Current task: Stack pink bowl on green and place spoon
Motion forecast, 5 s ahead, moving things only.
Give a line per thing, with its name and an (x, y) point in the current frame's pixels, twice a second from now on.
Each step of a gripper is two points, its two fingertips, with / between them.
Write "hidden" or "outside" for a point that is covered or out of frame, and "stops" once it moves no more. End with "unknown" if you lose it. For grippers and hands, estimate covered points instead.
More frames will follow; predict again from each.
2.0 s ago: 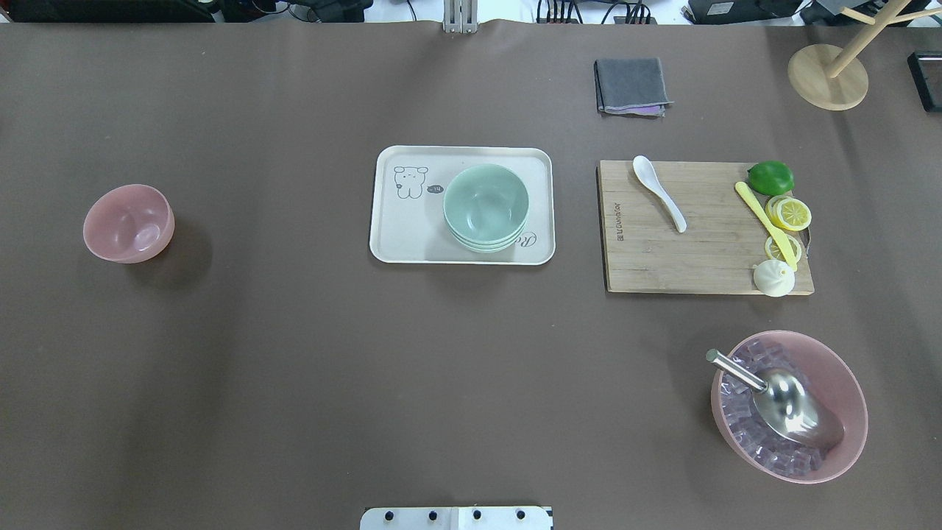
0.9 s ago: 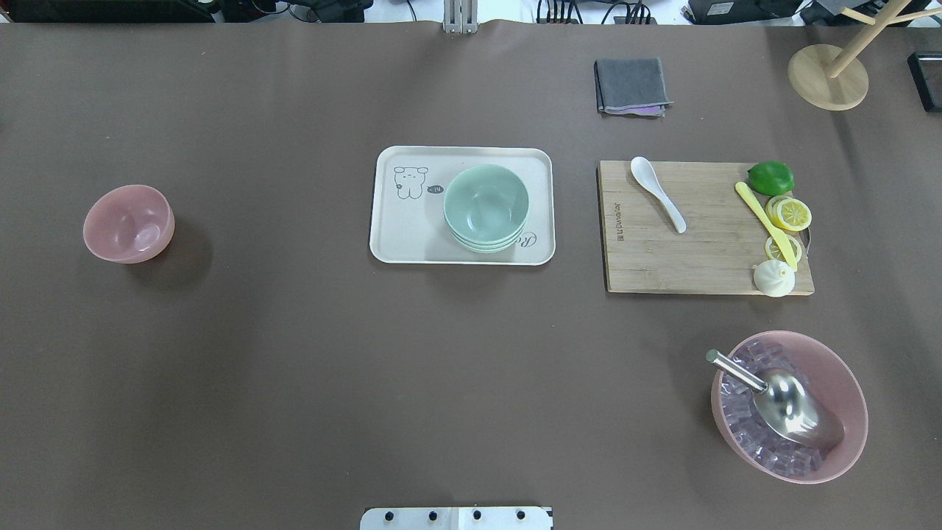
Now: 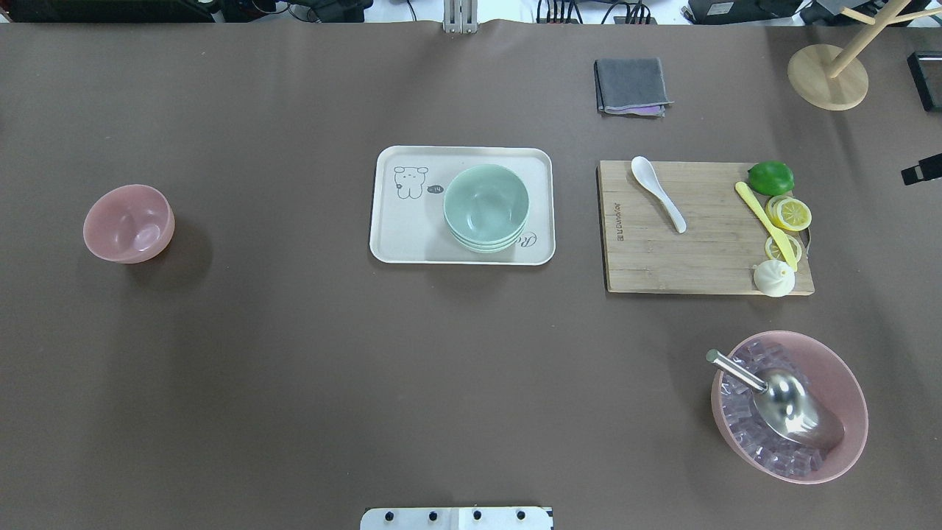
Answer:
small pink bowl: (128, 224) (128, 224) (128, 224) (132, 222) (136, 220) (157, 210) (204, 186) (327, 188) (427, 196) (485, 200) (490, 197)
robot's left gripper: outside outside/(41, 187) (58, 189)/(103, 199) (88, 201)/(113, 207) (99, 206)/(112, 210) (110, 205)/(112, 206) (158, 180)/(159, 180) (278, 186)/(281, 185) (398, 206)/(400, 205) (439, 207)/(441, 206) (447, 204)/(449, 203)
robot's right gripper: (905, 178)/outside (815, 189)/(866, 182) (799, 195)/(850, 188) stops

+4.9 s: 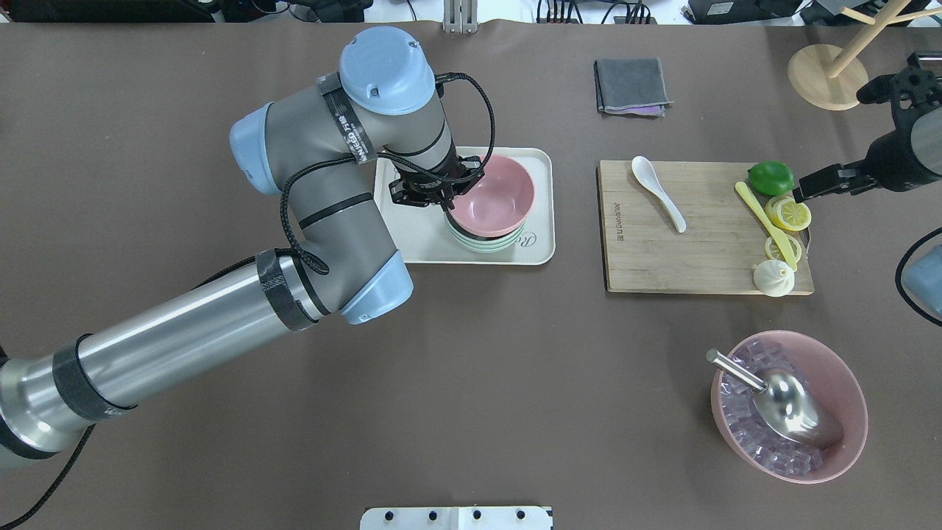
robot's left gripper: (446, 204)/(449, 203) (446, 208)/(448, 207) (449, 209)/(451, 208) (443, 209)/(459, 205) (376, 197)/(431, 187) (194, 176)/(246, 181) outside/(35, 178) outside stops
robot's right gripper: (796, 197)/(847, 189) (796, 197)/(847, 189) (795, 197)/(847, 190) (794, 197)/(845, 189) (784, 195)/(835, 187) (745, 201)/(795, 188) (693, 222)/(740, 204) (656, 217)/(698, 196) (662, 217)/(690, 203) (664, 217)/(686, 205) (665, 217)/(683, 208)

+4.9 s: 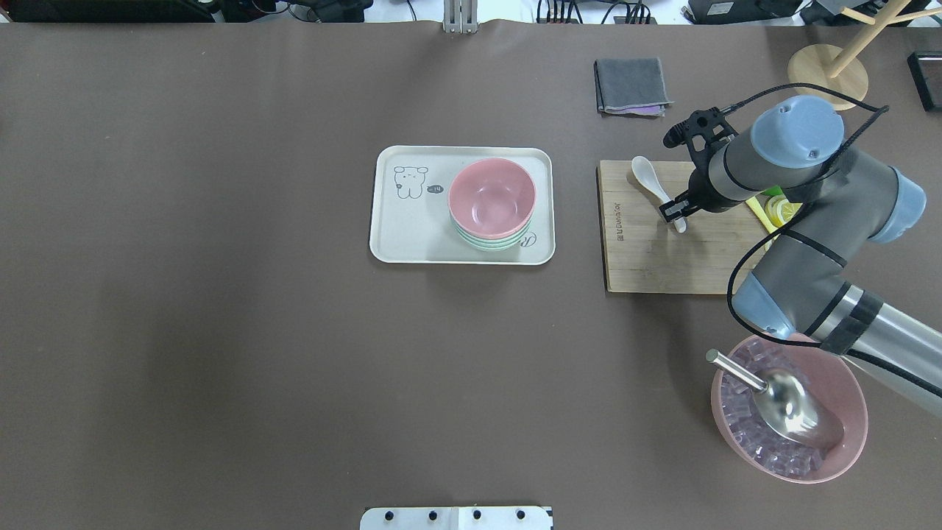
white spoon: (656, 190) (656, 189) (653, 180) (630, 146) (574, 141) (519, 168) (502, 184) (485, 200) (482, 211) stops
robot's right gripper: (665, 217)/(683, 208) (666, 217)/(680, 210) (664, 210)/(672, 206) (648, 173)/(657, 170) (575, 161)/(587, 160) (497, 199)/(509, 200) (485, 229)/(497, 230) (472, 224)/(515, 225) (505, 176)/(564, 175) (583, 127)/(643, 124) (711, 100)/(768, 94)

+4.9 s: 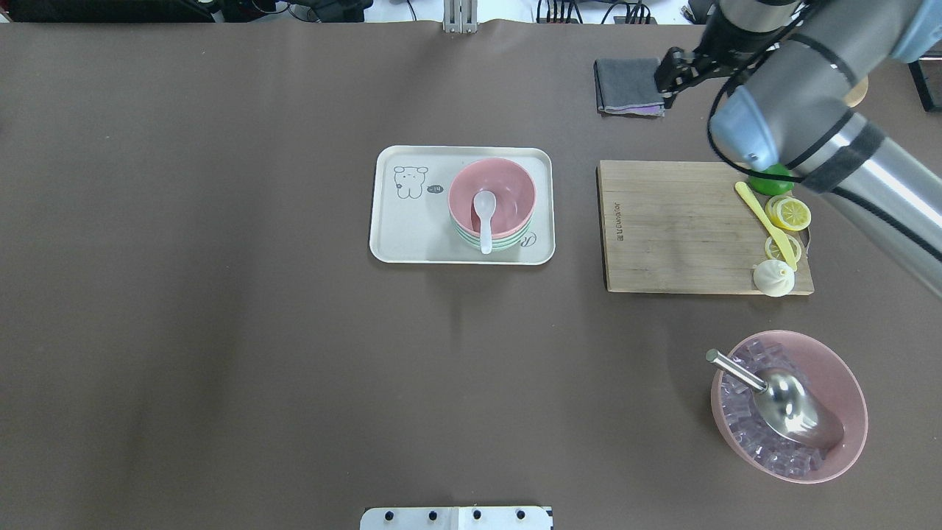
robot's right gripper: (665, 106)/(723, 100) (850, 112)/(906, 103) outside outside stops

